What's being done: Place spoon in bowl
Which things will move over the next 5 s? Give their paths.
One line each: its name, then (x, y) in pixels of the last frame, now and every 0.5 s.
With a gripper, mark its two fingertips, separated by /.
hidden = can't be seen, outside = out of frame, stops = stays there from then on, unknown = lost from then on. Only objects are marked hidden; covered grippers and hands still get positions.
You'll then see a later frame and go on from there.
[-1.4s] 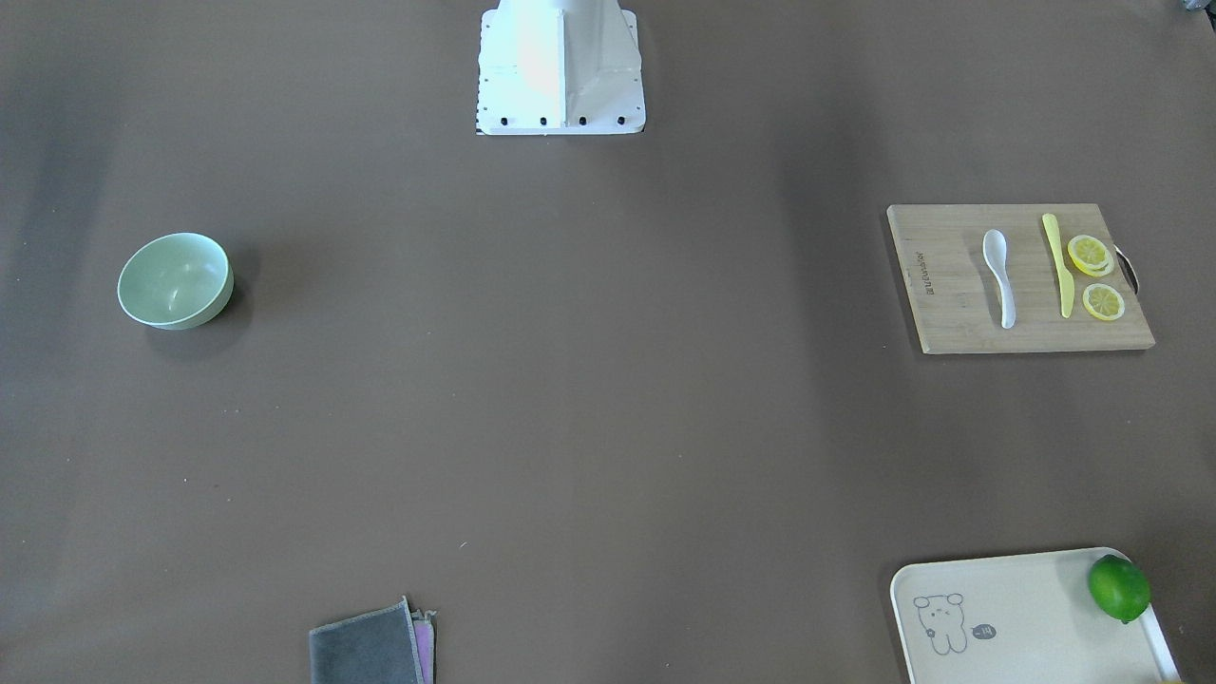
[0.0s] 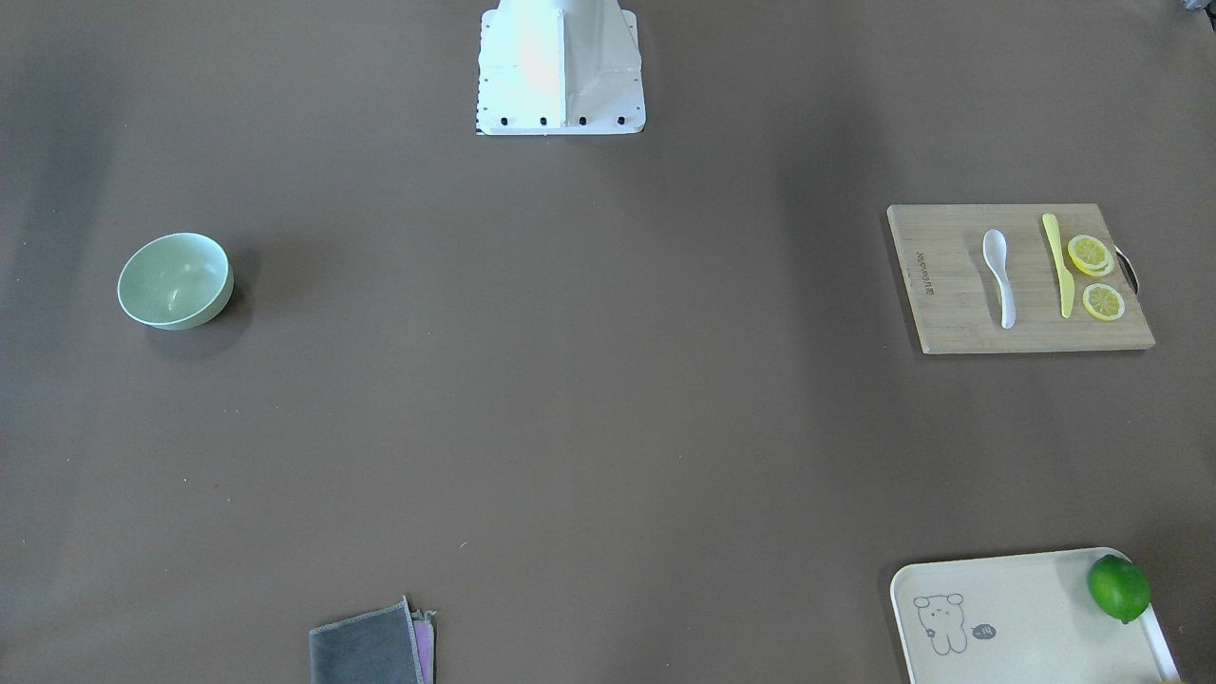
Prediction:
light green bowl: (175, 281) (175, 281) (175, 281) (175, 281) (175, 281) (175, 281) (175, 281) (175, 281) (175, 277) (177, 268) (257, 260)
robot's left gripper: outside outside outside outside outside/(1190, 183) outside/(1184, 188) outside/(1192, 194) outside/(1194, 196) outside/(1195, 197) outside/(1195, 200) (1203, 236)/(1136, 230)
robot's right gripper: outside outside outside outside outside (64, 240)/(0, 258) (103, 286)/(49, 304) (141, 289)/(91, 305) (153, 290)/(118, 302) (138, 285)/(135, 286) (211, 266)/(208, 267)

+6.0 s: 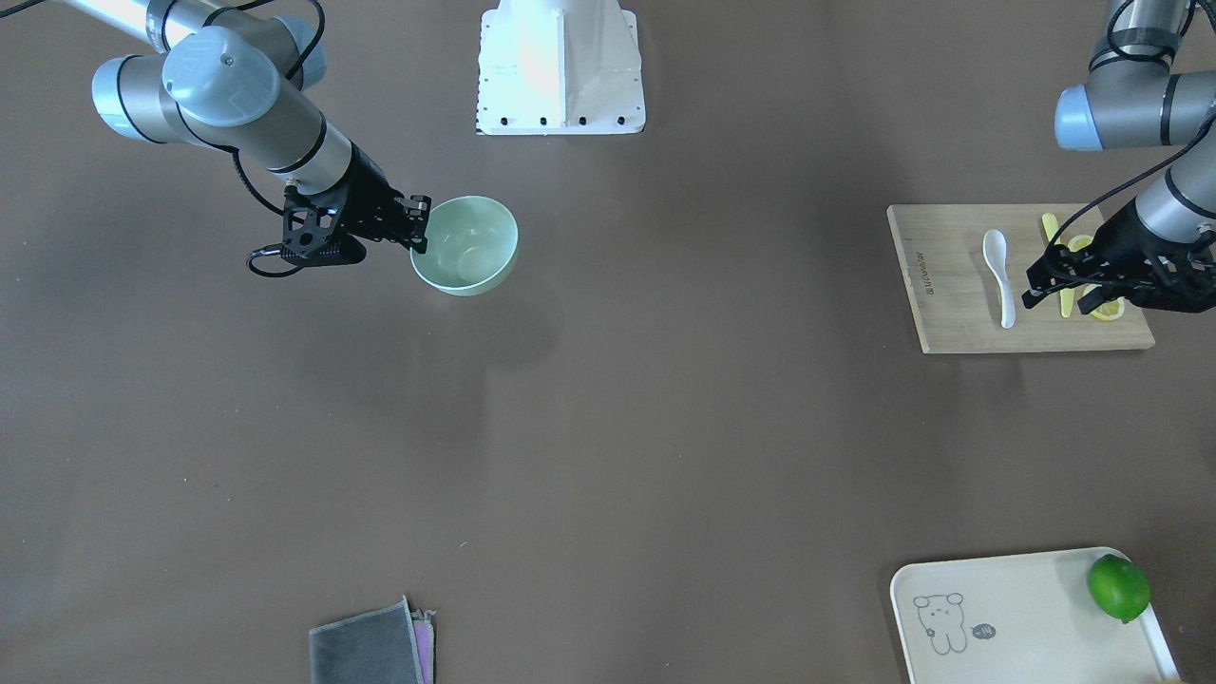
light green bowl: (464, 245) (486, 239) (502, 237) (510, 243) (518, 257) stops
white spoon: (999, 276) (999, 276) (999, 276) (998, 275) (1001, 274) (918, 261) (827, 248) (725, 246) (609, 257) (526, 267) (519, 276)
robot's left gripper: (1077, 309)/(1024, 303) (1039, 311)/(990, 304) (1017, 306)/(981, 300) (1009, 302)/(990, 299) (1004, 297)/(993, 295) (962, 281)/(951, 279) (836, 272)/(825, 271) (689, 268)/(677, 268) (577, 276)/(564, 277) (532, 271)/(519, 271) (548, 262)/(500, 265)
robot's right gripper: (424, 249)/(421, 249) (455, 240)/(452, 240) (463, 240)/(460, 241) (472, 241)/(456, 243) (485, 237)/(432, 241) (444, 231)/(379, 236) (345, 247)/(275, 258) (228, 267)/(153, 281) (155, 283)/(77, 297) (133, 283)/(54, 295) (131, 280)/(52, 292)

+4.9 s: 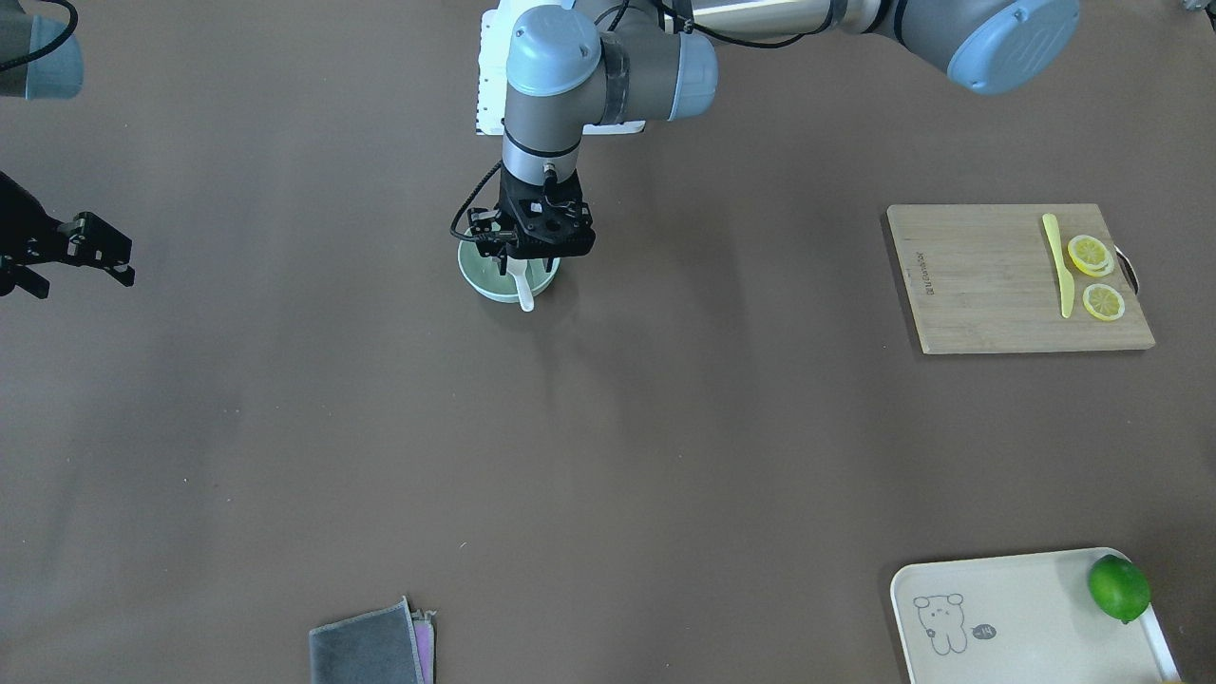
robot's left gripper: (540, 266)/(507, 268) (631, 257)/(564, 256) (825, 266)/(751, 257) (1074, 292)/(993, 269) outside/(1151, 239) outside/(1205, 215) outside outside outside outside outside
robot's right gripper: (130, 280)/(52, 292) (108, 277)/(29, 291) (14, 281)/outside outside outside outside outside outside outside stops

